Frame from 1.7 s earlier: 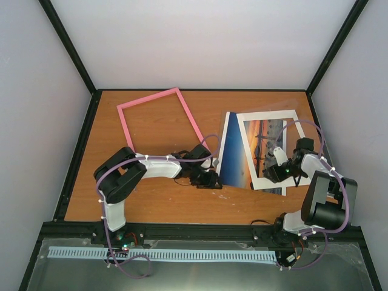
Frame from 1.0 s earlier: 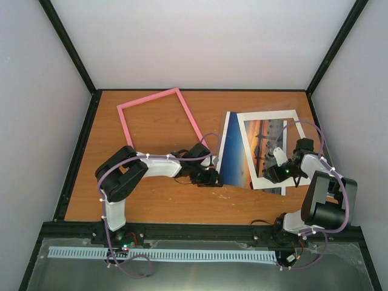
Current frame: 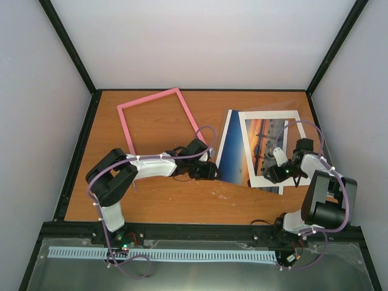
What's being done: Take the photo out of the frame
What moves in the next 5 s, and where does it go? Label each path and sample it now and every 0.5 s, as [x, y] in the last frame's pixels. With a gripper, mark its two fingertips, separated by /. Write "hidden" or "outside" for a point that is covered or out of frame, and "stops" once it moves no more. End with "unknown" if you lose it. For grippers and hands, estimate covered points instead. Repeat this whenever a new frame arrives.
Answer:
robot's left gripper: [211, 176]/[220, 176] [210, 179]/[219, 179] [211, 178]/[220, 178] [214, 177]/[222, 177] [214, 177]/[222, 177] [216, 177]/[224, 177] [217, 177]/[225, 176] [219, 175]/[227, 174] [221, 172]/[229, 170] [219, 175]/[224, 172] [221, 175]/[226, 173]

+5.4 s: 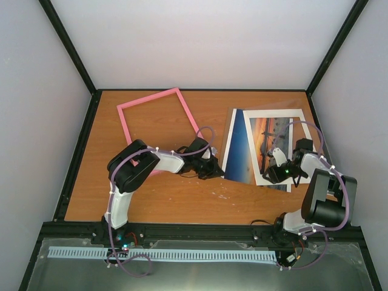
sunset photo: [259, 149] [238, 147] [231, 162] [231, 162] [231, 162] [231, 162] [226, 157] [213, 143] [227, 99] [243, 106] [250, 141]
robot's left gripper: [224, 174]/[224, 174] [208, 172]/[208, 172] [189, 191]/[197, 188] [194, 168]/[201, 166] [200, 167]/[205, 166] [193, 168]/[200, 167] [203, 169]/[204, 168] [196, 158]/[196, 158] [204, 108]/[204, 108] [239, 96]/[239, 96] [229, 142]/[229, 142]
robot's right gripper: [263, 177]/[272, 172] [266, 157]/[276, 151] [259, 162]/[268, 158] [258, 166]/[267, 162] [257, 166]/[266, 162] [257, 166]/[265, 163] [256, 166]/[265, 163] [261, 151]/[271, 146] [267, 137]/[282, 133] [277, 115]/[296, 110] [265, 138]/[279, 135]

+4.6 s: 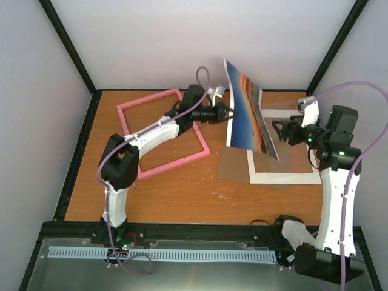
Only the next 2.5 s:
sunset photo: [247, 115] [251, 142] [256, 147] stops
robot's left gripper: [236, 113]/[236, 113] [231, 143]/[231, 143] [231, 151]/[232, 150] [224, 155]/[229, 152] [207, 144]/[217, 143] [153, 125]/[174, 126]
robot's right gripper: [273, 122]/[290, 118] [264, 140]/[277, 137] [261, 146]/[274, 142] [261, 146]/[274, 143] [262, 147]/[275, 143] [267, 137]/[289, 133]

